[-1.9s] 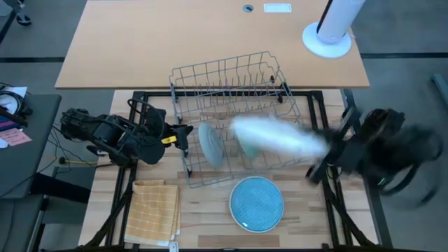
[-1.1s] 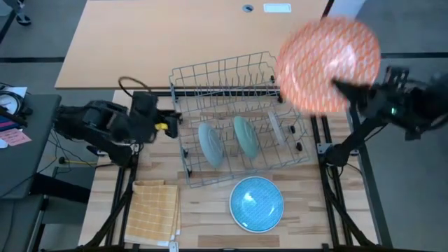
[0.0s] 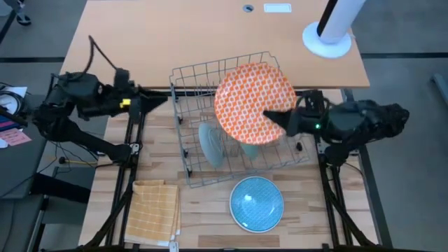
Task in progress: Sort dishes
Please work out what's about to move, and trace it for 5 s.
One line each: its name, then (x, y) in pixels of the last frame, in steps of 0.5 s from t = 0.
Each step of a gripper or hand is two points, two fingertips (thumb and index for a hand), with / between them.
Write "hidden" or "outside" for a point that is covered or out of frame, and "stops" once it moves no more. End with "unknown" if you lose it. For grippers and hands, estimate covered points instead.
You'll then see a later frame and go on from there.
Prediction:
orange patterned plate: (255, 103) (251, 94) (247, 85) (246, 86) (248, 85) (245, 74) (241, 46) (234, 21) (213, 31) (193, 41) (184, 59)
left gripper: (168, 97)/(167, 100) (196, 89)/(192, 92) (224, 81)/(216, 84) (231, 74)/(226, 76) (232, 72)/(229, 74) (228, 63)/(227, 66) (222, 40)/(220, 42) (217, 17)/(215, 19) (200, 23)/(199, 23) (189, 35)/(187, 33) (187, 55)/(186, 58)
right gripper: (262, 112)/(265, 114) (259, 102)/(261, 105) (255, 93)/(257, 95) (254, 94)/(256, 96) (255, 93)/(258, 95) (271, 85)/(275, 91) (294, 77)/(300, 83) (298, 74)/(302, 81) (283, 75)/(289, 83) (278, 72)/(283, 79) (279, 69)/(284, 76)
hand on the left: outside outside outside outside outside outside outside (192, 244)/(180, 237) (168, 232)/(165, 218) (147, 221)/(147, 206) (138, 224)/(134, 215)

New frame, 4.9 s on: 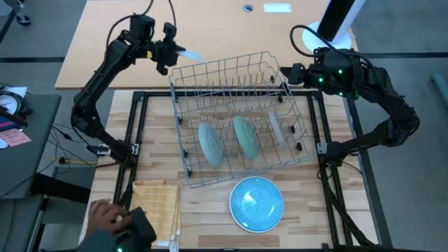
orange patterned plate: (181, 52) (193, 78) (194, 84) (196, 89) (199, 91) (203, 91) stops
left gripper: (186, 49)/(184, 51) (193, 73)/(190, 76) (195, 79)/(192, 82) (197, 86)/(194, 88) (199, 87)/(195, 89) (200, 77)/(193, 84) (198, 63)/(193, 74) (205, 72)/(207, 81) (214, 114)/(216, 122) (217, 147)/(217, 154) (218, 189)/(218, 195)
right gripper: (279, 69)/(284, 76) (279, 69)/(284, 77) (279, 71)/(284, 78) (279, 72)/(284, 80) (279, 73)/(284, 80) (279, 74)/(284, 82) (283, 93)/(288, 97) (290, 133)/(296, 135) (301, 158)/(306, 158) (302, 172)/(307, 170) (290, 195)/(296, 192)
hand on the left: (131, 219)/(126, 211) (157, 237)/(155, 225) (163, 239)/(160, 229) (169, 242)/(166, 232) (172, 240)/(165, 230) (167, 236)/(156, 229) outside outside outside outside outside

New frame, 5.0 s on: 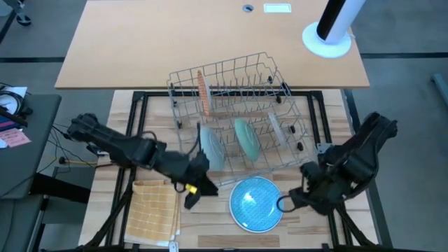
left gripper: (218, 189)/(218, 195) (211, 209)/(210, 215) (213, 200)/(213, 207) (212, 190)/(212, 196) (214, 193)/(214, 199) (225, 206)/(226, 213) (237, 206)/(238, 212) (238, 208)/(234, 210) (236, 206)/(230, 208) stops
right gripper: (290, 195)/(296, 192) (274, 212)/(279, 208) (269, 208)/(274, 205) (268, 213)/(273, 209) (269, 217)/(274, 213) (272, 216)/(277, 212) (283, 217)/(288, 213) (294, 219)/(299, 215) (296, 220)/(301, 217) (294, 219)/(299, 216) (291, 218)/(296, 214)

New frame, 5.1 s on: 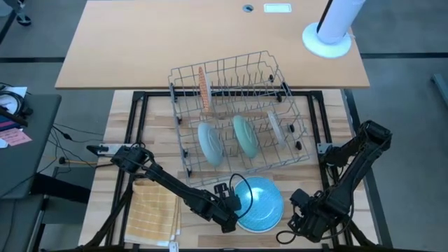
blue patterned plate: (258, 204) (258, 203) (258, 203) (258, 203) (259, 204) (267, 212) (276, 218) (274, 125) (290, 74) (287, 83) (280, 102)
left gripper: (236, 205)/(232, 206) (237, 206)/(234, 207) (237, 206)/(234, 207) (237, 206)/(234, 207) (239, 207)/(234, 209) (246, 209)/(241, 210) (245, 172)/(237, 175) (213, 119)/(207, 126) (205, 102)/(198, 106) (213, 109)/(205, 112) (212, 105)/(205, 107)
right gripper: (290, 218)/(295, 214) (276, 209)/(282, 209) (272, 205)/(278, 206) (268, 200)/(274, 203) (271, 200)/(274, 202) (282, 207)/(284, 209) (293, 210)/(295, 211) (289, 134)/(291, 137) (302, 91)/(304, 94) (301, 97)/(303, 99) (296, 110)/(298, 112)

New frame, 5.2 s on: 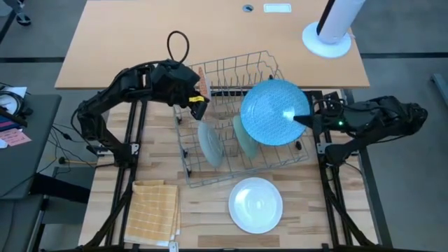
blue patterned plate: (275, 112) (270, 120) (339, 162) (398, 199) (396, 197) (385, 179) (321, 131) (244, 92) (250, 106) (251, 112) (251, 115)
left gripper: (209, 100)/(202, 102) (202, 99)/(196, 101) (202, 99)/(196, 101) (202, 99)/(196, 101) (202, 99)/(196, 101) (202, 99)/(196, 101) (201, 97)/(196, 100) (200, 94)/(195, 97) (201, 91)/(196, 94) (208, 91)/(202, 95) (215, 94)/(209, 98)
right gripper: (293, 118)/(295, 120) (288, 118)/(290, 120) (335, 131)/(337, 134) (377, 145)/(379, 149) (365, 148)/(367, 153) (348, 134)/(350, 138) (304, 110)/(306, 113) (263, 98)/(265, 100) (268, 109)/(270, 111) (269, 114)/(271, 115) (269, 117)/(271, 118)

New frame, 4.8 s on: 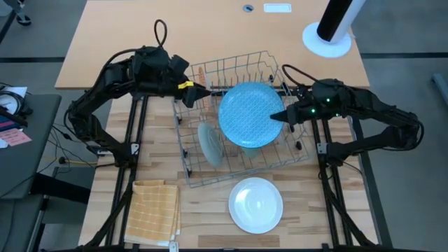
blue patterned plate: (251, 115) (251, 116) (250, 118) (251, 119) (250, 119) (248, 117) (244, 111) (240, 105) (214, 60) (200, 41) (206, 59)
left gripper: (212, 92)/(206, 96) (220, 98)/(213, 101) (228, 105)/(221, 107) (234, 110)/(228, 111) (234, 110)/(232, 111) (233, 106)/(231, 108) (227, 100)/(225, 102) (221, 94)/(219, 97) (192, 57)/(190, 59) (175, 41)/(174, 41) (173, 55)/(173, 49)
right gripper: (270, 116)/(272, 118) (269, 117)/(271, 119) (269, 119)/(271, 120) (270, 120)/(272, 121) (269, 120)/(272, 122) (269, 118)/(272, 122) (271, 118)/(275, 122) (273, 118)/(278, 122) (281, 117)/(286, 120) (276, 121)/(281, 124) (279, 122)/(283, 125)

